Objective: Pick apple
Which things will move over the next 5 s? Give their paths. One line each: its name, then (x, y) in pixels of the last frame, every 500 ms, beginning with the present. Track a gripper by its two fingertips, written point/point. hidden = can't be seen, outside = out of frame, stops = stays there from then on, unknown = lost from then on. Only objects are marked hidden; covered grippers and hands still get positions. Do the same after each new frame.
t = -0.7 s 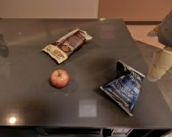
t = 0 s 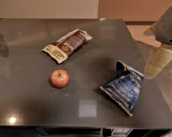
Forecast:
robot gripper: (148, 77)/(144, 34) (131, 74)/(128, 33) (114, 71)/(112, 32) (99, 75)/(98, 38) (84, 80)/(83, 43) (71, 84)/(71, 48) (65, 89)/(64, 54) (63, 92)/(61, 58) (62, 94)/(59, 61) (61, 92)/(58, 67) (62, 87)/(60, 68)

